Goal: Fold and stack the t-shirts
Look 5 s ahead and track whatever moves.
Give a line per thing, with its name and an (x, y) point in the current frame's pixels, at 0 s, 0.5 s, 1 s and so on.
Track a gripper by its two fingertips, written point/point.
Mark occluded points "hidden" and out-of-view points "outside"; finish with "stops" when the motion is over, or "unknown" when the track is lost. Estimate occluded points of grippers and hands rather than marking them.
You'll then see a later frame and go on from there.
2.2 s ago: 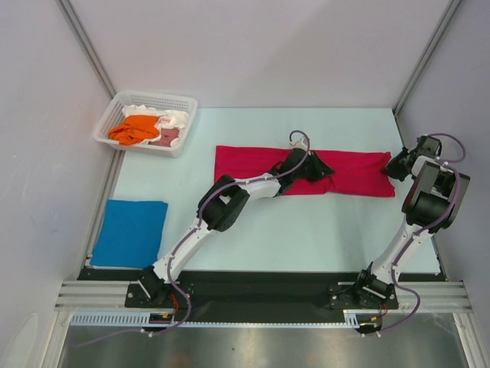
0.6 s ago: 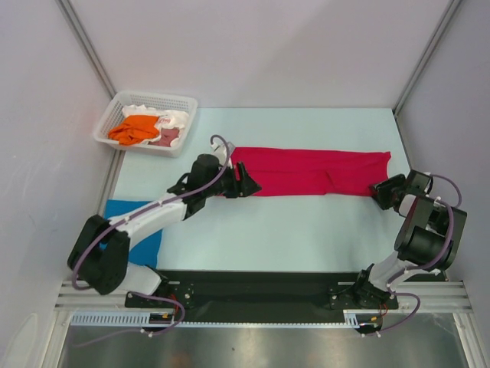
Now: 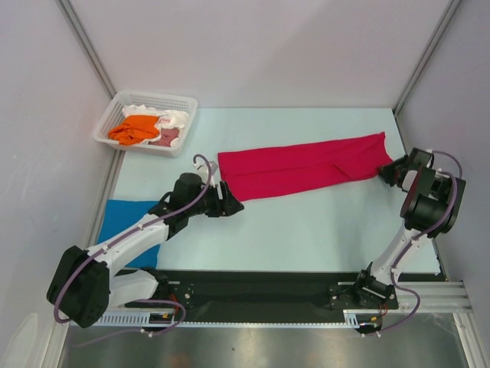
red t-shirt: (305, 167) (305, 164) (305, 164) (305, 164) (305, 164) (300, 173) (296, 179) stops
robot's left gripper: (229, 206)/(242, 206) (227, 212)/(241, 211) (228, 211)/(243, 209) (230, 212)/(245, 208) (240, 205)/(240, 205) (242, 226)/(242, 226) (237, 240)/(244, 240) (232, 239)/(239, 239) (241, 232)/(247, 232) (240, 230)/(247, 231) (236, 224)/(246, 226)
robot's right gripper: (378, 169)/(380, 172) (383, 157)/(391, 168) (351, 167)/(361, 177) (321, 180)/(330, 188) (356, 168)/(364, 178) (379, 158)/(386, 169) (363, 167)/(370, 177) (359, 168)/(365, 177) (353, 148)/(354, 149) (342, 163)/(342, 163) (335, 163)/(335, 163)

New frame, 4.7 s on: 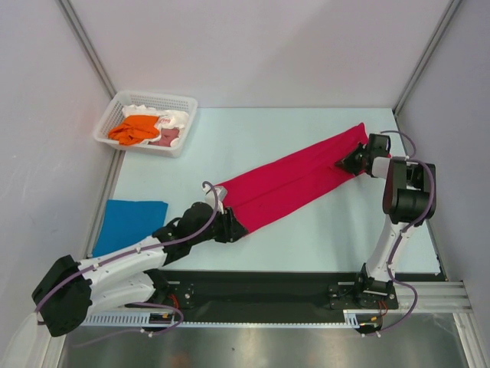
red t-shirt: (296, 179) (296, 179) (296, 179) (297, 179) (302, 172) (305, 169) (305, 169) (299, 178) (296, 194) (296, 202) (294, 202)
robot's left gripper: (240, 229)/(247, 230) (238, 219)/(251, 221) (252, 221)/(266, 223) (254, 219)/(267, 222) (244, 207)/(258, 209) (228, 185)/(245, 185) (223, 193)/(237, 194) (233, 200)/(233, 200) (245, 260)/(245, 260) (245, 267)/(256, 268) (227, 233)/(240, 234)
robot's right gripper: (336, 164)/(336, 164) (342, 161)/(344, 163) (373, 160)/(377, 168) (372, 159)/(376, 166) (370, 143)/(370, 143) (374, 136)/(380, 144) (373, 142)/(381, 150) (348, 152)/(357, 159) (341, 153)/(350, 159) (308, 149)/(316, 153) (299, 132)/(301, 133)

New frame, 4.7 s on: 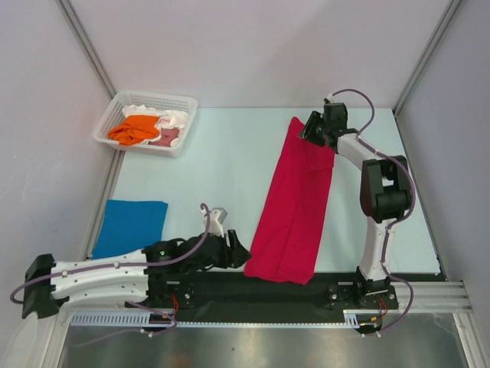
red t-shirt: (296, 202) (293, 202) (290, 201) (288, 199) (288, 199) (288, 199) (288, 199) (287, 197) (286, 190) stops
robot's left gripper: (237, 252)/(250, 253) (223, 223)/(237, 223) (219, 208)/(233, 208) (226, 208)/(239, 207) (224, 214)/(236, 214) (222, 221)/(234, 220) (223, 224)/(235, 223) (224, 223)/(237, 222) (227, 221)/(240, 220) (241, 236)/(253, 235) (249, 251)/(260, 251)
robot's right gripper: (300, 136)/(308, 139) (299, 134)/(299, 134) (278, 129)/(278, 129) (262, 127)/(262, 127) (280, 124)/(289, 125) (284, 172)/(297, 172) (284, 180)/(296, 180) (282, 172)/(292, 172) (277, 162)/(287, 162) (282, 169)/(295, 169) (310, 223)/(320, 226)

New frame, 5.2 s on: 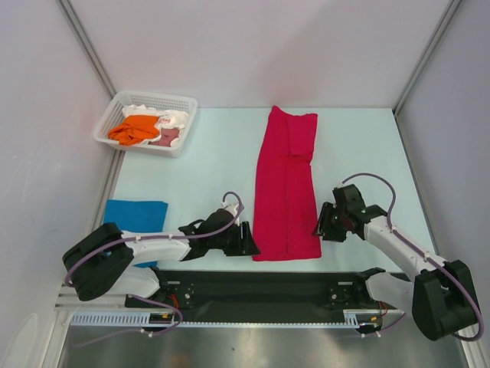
red t-shirt: (286, 187) (286, 187) (286, 187) (286, 187) (288, 188) (292, 192) (295, 195) (294, 187) (294, 176) (293, 171) (294, 168)
robot's left gripper: (249, 252)/(259, 252) (251, 252)/(260, 251) (251, 251)/(259, 251) (255, 252)/(258, 252) (262, 254)/(262, 254) (266, 251)/(266, 251) (266, 256)/(266, 256) (272, 234)/(272, 234) (268, 200)/(268, 200) (270, 178)/(270, 178) (271, 171)/(271, 171)
robot's right gripper: (313, 234)/(322, 237) (313, 247)/(322, 250) (316, 248)/(327, 253) (319, 252)/(322, 253) (321, 244)/(321, 244) (328, 244)/(328, 244) (332, 250)/(332, 250) (328, 226)/(328, 226) (324, 190)/(324, 190) (323, 174)/(323, 174) (325, 165)/(325, 165)

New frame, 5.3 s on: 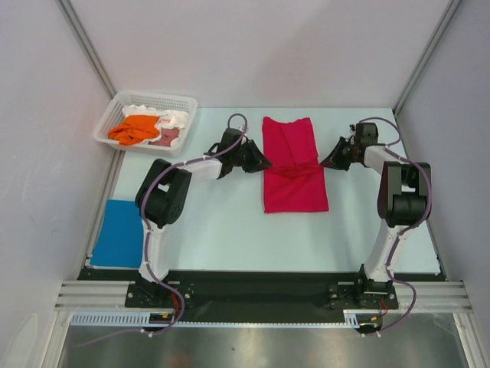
red t-shirt: (294, 167) (294, 167) (294, 167) (294, 167) (294, 167) (294, 167) (293, 168) (292, 175) (287, 199) (285, 195) (282, 189)
robot's left gripper: (269, 166)/(271, 165) (264, 172)/(271, 171) (281, 194)/(286, 193) (258, 203)/(270, 203) (262, 222)/(270, 213) (267, 215)/(269, 205) (267, 212)/(268, 206) (267, 216)/(267, 216) (273, 246)/(273, 246) (269, 240)/(269, 240) (247, 184)/(247, 184)
robot's right gripper: (323, 164)/(323, 164) (318, 165)/(324, 168) (317, 173)/(318, 173) (329, 167)/(335, 172) (326, 209)/(334, 221) (327, 206)/(330, 215) (324, 206)/(326, 213) (328, 214)/(328, 214) (333, 227)/(333, 227) (327, 215)/(327, 215) (304, 165)/(304, 165)

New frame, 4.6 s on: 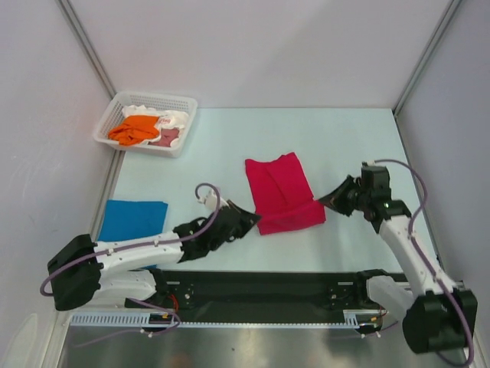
red t-shirt: (284, 194) (281, 187) (280, 182) (279, 179) (278, 177) stops
robot's left gripper: (260, 216)/(260, 216) (249, 179)/(249, 179) (248, 161)/(248, 161) (247, 156)/(247, 156) (242, 158)/(244, 156) (263, 164)/(271, 162) (271, 200)/(277, 199) (248, 202)/(256, 203) (210, 211)/(219, 209) (203, 223)/(212, 219) (194, 225)/(211, 215)
robot's right gripper: (320, 201)/(320, 201) (302, 160)/(302, 160) (300, 152)/(300, 152) (300, 149)/(300, 149) (298, 143)/(299, 144) (305, 161)/(308, 163) (303, 192)/(304, 192) (315, 184)/(319, 186) (263, 210)/(283, 195) (269, 218)/(272, 200) (263, 204)/(263, 199)

